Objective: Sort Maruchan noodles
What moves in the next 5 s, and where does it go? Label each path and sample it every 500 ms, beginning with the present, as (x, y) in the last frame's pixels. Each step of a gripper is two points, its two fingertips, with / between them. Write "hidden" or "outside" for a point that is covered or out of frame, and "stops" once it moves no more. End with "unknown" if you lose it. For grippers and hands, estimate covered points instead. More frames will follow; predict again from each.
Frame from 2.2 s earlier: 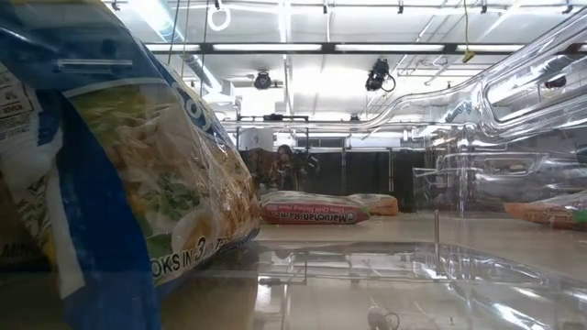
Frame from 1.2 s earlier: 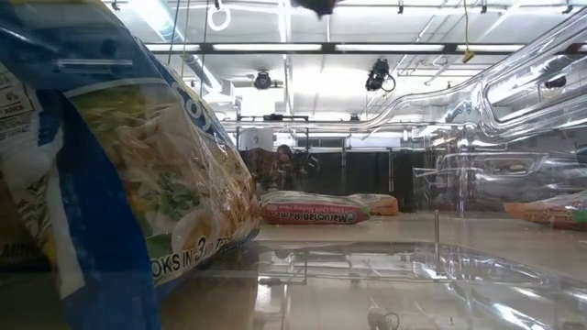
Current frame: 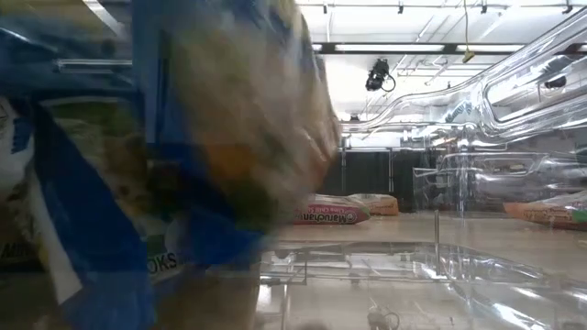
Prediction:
blue soy ramen packet: (96, 169) (94, 168) (104, 167) (108, 167) (108, 167) (109, 167) (99, 166) (71, 165) (60, 165) stops
blue soy ramen packet: (234, 115) (231, 147) (305, 170) (339, 180) (348, 185) (351, 188) (336, 196) (309, 216) (298, 225) stops
clear plastic bin: (307, 197) (307, 197) (307, 197) (307, 197) (307, 197) (305, 196) (299, 195) (294, 195) stops
black robot gripper: outside (197, 69)/(257, 73) (191, 56)/(269, 60) outside (295, 42)/(438, 29) (325, 110)/(450, 116) (312, 144)/(404, 145) (279, 80)/(372, 72) outside outside outside

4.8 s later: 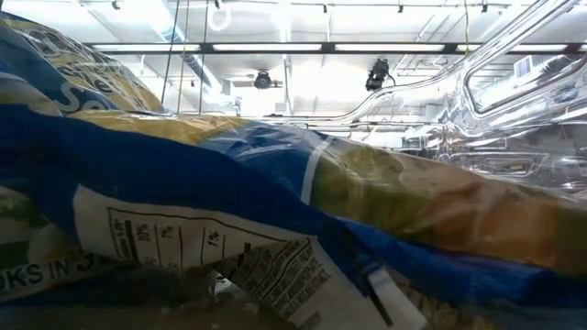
blue ramen packet with white label: hidden hidden hidden hidden hidden hidden (280, 23) (417, 50) (472, 108) (468, 112) (468, 112)
black robot gripper: outside outside outside outside outside outside outside (124, 41)/(353, 32) (150, 72)/(378, 51) outside (151, 35)/(234, 11)

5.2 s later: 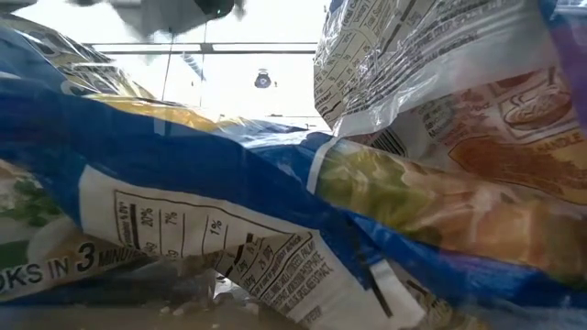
blue soy ramen packet: (301, 218) (301, 218) (301, 218) (302, 217) (299, 214) (307, 223) (326, 229) (261, 128) (275, 170) stops
blue ramen packet with white label: (468, 112) (468, 112) (468, 112) (469, 112) (470, 112) (471, 119) (468, 124) (495, 148) stops
black robot gripper: (151, 35)/(234, 11) outside outside outside (158, 128)/(279, 121) (170, 151)/(301, 160) (216, 151)/(237, 151) (174, 101)/(206, 101) (174, 128)/(216, 128) (246, 114)/(279, 116) (267, 133)/(309, 135)

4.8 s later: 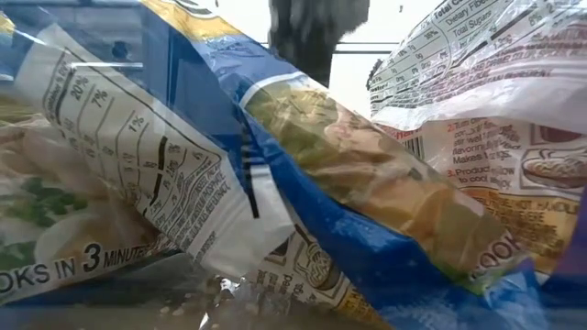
orange ramen packet: hidden hidden hidden hidden (264, 48) hidden hidden hidden hidden (399, 82) hidden
black robot gripper: (289, 105)/(316, 108) (234, 174)/(298, 174) (252, 202)/(289, 202) (239, 105)/(269, 102) (229, 27)/(252, 23) outside outside outside outside (406, 90)/(433, 90) (417, 138)/(459, 138)

